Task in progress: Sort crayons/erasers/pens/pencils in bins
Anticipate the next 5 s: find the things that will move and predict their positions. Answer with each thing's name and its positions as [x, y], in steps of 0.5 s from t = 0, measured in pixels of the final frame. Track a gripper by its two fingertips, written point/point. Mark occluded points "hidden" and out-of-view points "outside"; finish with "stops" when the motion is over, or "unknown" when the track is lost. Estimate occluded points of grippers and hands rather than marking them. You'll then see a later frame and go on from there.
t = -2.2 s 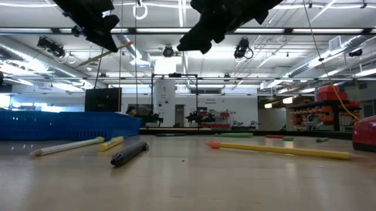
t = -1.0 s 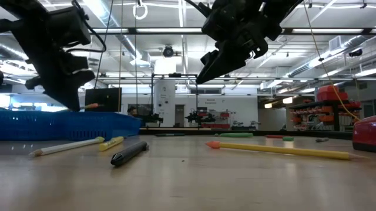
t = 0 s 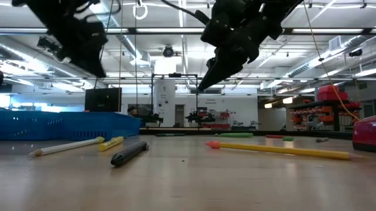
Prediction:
yellow pencil with orange eraser cap: [286, 151] [286, 151] [286, 151] [285, 150] [283, 149] [282, 149] [224, 118] [181, 140] [184, 141] [184, 141] [181, 141]
black pen: [129, 153] [129, 153] [129, 153] [129, 153] [129, 153] [129, 153] [129, 153] [120, 153] [113, 153] stops
yellow crayon: [111, 144] [111, 144] [111, 144] [111, 144] [111, 144] [111, 144] [111, 144] [103, 144] stops
robot's left gripper: [101, 77]/[105, 77] [126, 49]/[129, 49] [126, 54]/[129, 54] [125, 57]/[128, 57] [123, 64]/[126, 63] [123, 63]/[126, 63] [123, 63]/[126, 63] [138, 41]/[140, 41] [131, 45]/[132, 45] [108, 50]/[109, 50] [97, 52]/[97, 52]
robot's right gripper: [203, 86]/[199, 88] [219, 104]/[222, 102] [246, 114]/[249, 116] [275, 116]/[273, 120] [272, 151]/[270, 148] [268, 155]/[266, 153] [221, 114]/[221, 115] [186, 63]/[186, 63] [178, 113]/[178, 113] [164, 140]/[166, 139] [170, 145]/[170, 144]

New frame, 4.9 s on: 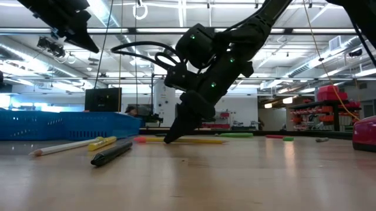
yellow pencil with orange eraser cap: [181, 141] [179, 141] [191, 144] [202, 147] [224, 151] [286, 163] [364, 169] [370, 162] [365, 163] [342, 169] [323, 173]
robot's left gripper: [98, 51]/[99, 51] [95, 53]/[96, 53] [90, 58]/[91, 58] [103, 48]/[103, 48] [106, 42]/[106, 42] [106, 43]/[106, 42] [105, 44]/[105, 43] [106, 47]/[106, 47] stops
robot's right gripper: [169, 143]/[169, 142] [171, 149]/[171, 149] [168, 139]/[168, 138] [184, 59]/[184, 59] [219, 59]/[218, 59] [257, 91]/[237, 96] outside outside outside outside [368, 133]/[314, 126]

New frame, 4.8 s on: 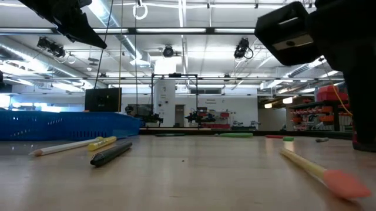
yellow pencil with orange eraser cap: [320, 173] [327, 172] [334, 171] [360, 182] [364, 185] [287, 119] [211, 54] [165, 15] [163, 17] [164, 19] [165, 21]
robot's left gripper: [106, 47]/[106, 46] [106, 47]/[106, 46] [106, 47]/[106, 46] [106, 47]/[106, 46] [106, 47]/[106, 46] [109, 42]/[109, 42] [121, 23]/[121, 22] [132, 14]/[130, 6] [152, 13]/[150, 5] [161, 14]/[161, 6] [162, 12]/[162, 7]
robot's right gripper: outside/[360, 133] outside/[337, 131] outside/[338, 150] outside/[353, 185] [364, 192]/[350, 188] [240, 54]/[236, 55] outside outside outside outside outside

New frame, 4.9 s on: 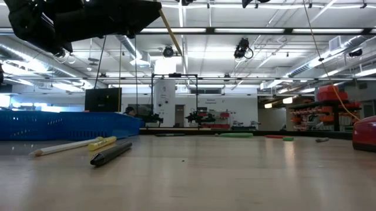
yellow pencil with orange eraser cap: [164, 20] [166, 23] [173, 23] [183, 19] [193, 16] [185, 7] [184, 4] [182, 5] [175, 5] [172, 9] [169, 15]
robot's left gripper: [162, 12]/[162, 6] [163, 15]/[163, 14] [164, 31]/[164, 30] [174, 44]/[174, 44] [167, 42]/[167, 41] [150, 9]/[149, 8] outside outside outside [177, 1]/[177, 0] [175, 9]/[176, 9]
robot's right gripper: outside outside [150, 5]/[151, 6] [162, 8]/[163, 8] outside outside outside outside outside outside outside

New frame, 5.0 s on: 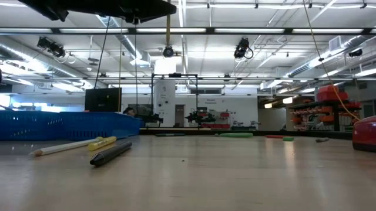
yellow pencil with orange eraser cap: [169, 15] [132, 21] [100, 56] [80, 80] [71, 96] [67, 108] [63, 117] stops
robot's left gripper: [175, 9]/[176, 9] [138, 22]/[138, 21] [100, 67]/[101, 67] [82, 86]/[83, 86] [70, 102]/[71, 102] [57, 113]/[59, 113] [51, 114]/[59, 116] [78, 92]/[85, 92] [114, 75]/[119, 75] [118, 44]/[121, 42] [118, 38]/[120, 35]
robot's right gripper: outside outside [228, 42]/[226, 45] [283, 78]/[281, 81] [328, 80]/[324, 83] [320, 76]/[315, 78] [315, 77]/[310, 78] [288, 81]/[285, 82] [254, 109]/[252, 108] [228, 107]/[231, 108] [223, 107]/[225, 107]

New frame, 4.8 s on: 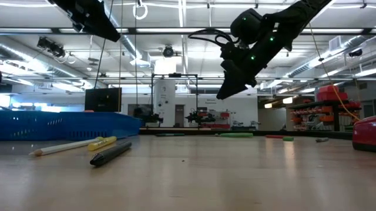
green crayon: [288, 139] [288, 139] [288, 139] [288, 139] [292, 139] [295, 139] [296, 139] [296, 139] [296, 139] [296, 139] [300, 139]
robot's right gripper: [217, 98]/[220, 99] [227, 115]/[230, 115] [239, 121]/[242, 120] [268, 133]/[272, 130] [284, 138]/[290, 134] [289, 140]/[294, 136] [278, 123]/[275, 121] [302, 120]/[288, 116] [305, 138]/[289, 133] [307, 142]/[290, 139] [307, 144]/[294, 141]

